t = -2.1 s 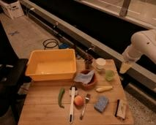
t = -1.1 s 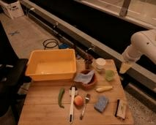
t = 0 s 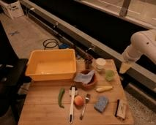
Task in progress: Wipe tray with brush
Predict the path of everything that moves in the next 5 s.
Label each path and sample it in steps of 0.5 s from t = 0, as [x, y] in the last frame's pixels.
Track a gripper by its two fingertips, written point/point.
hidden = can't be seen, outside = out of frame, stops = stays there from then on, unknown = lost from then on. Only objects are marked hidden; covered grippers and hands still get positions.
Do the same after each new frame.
robot's right gripper: [121, 73]/[123, 56] [121, 72]/[122, 56] [110, 75]/[108, 57] [104, 86]/[94, 67] [104, 89]/[90, 71] [94, 88]/[80, 72] [83, 87]/[68, 75] [77, 87]/[62, 75] [78, 87]/[62, 76] [78, 89]/[62, 80] [77, 90]/[61, 82]

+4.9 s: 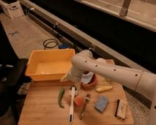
white-handled dish brush: [72, 103] [72, 103] [72, 103] [72, 103] [72, 103] [72, 103] [72, 103] [72, 103] [72, 103] [70, 103] [72, 98]
peach: [79, 101] [79, 101] [79, 101] [79, 101] [79, 101] [79, 102] [79, 104] [78, 107] [78, 112] stops
robot's right gripper: [77, 90]/[62, 82] [76, 92]/[61, 84] [75, 93]/[60, 86] [76, 94]/[60, 90] [78, 95]/[62, 91] [80, 97]/[64, 92] [81, 99]/[65, 94] [79, 102]/[63, 97] [78, 106]/[62, 101] [72, 105]/[66, 103] [72, 100]/[69, 99]

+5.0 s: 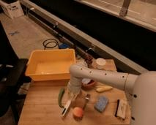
white-handled dish brush: [72, 98] [77, 85] [79, 72] [76, 60] [71, 48] [68, 49] [67, 50] [60, 52] [51, 59] [51, 62] [53, 64]
robot's right gripper: [72, 100]/[69, 99] [77, 89]/[74, 87] [80, 75]/[77, 73] [79, 58]/[76, 56] [73, 48]/[70, 46] [68, 52]/[65, 50] [69, 53]/[66, 50] [61, 55]/[59, 53] [51, 61]/[49, 59] [51, 64]/[48, 62] [51, 64]/[49, 62]

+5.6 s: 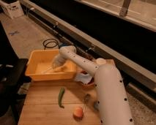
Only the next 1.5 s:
robot's right gripper: [54, 69]/[52, 66] [57, 68]/[55, 66] [54, 67]/[53, 64] [52, 72]/[51, 69]

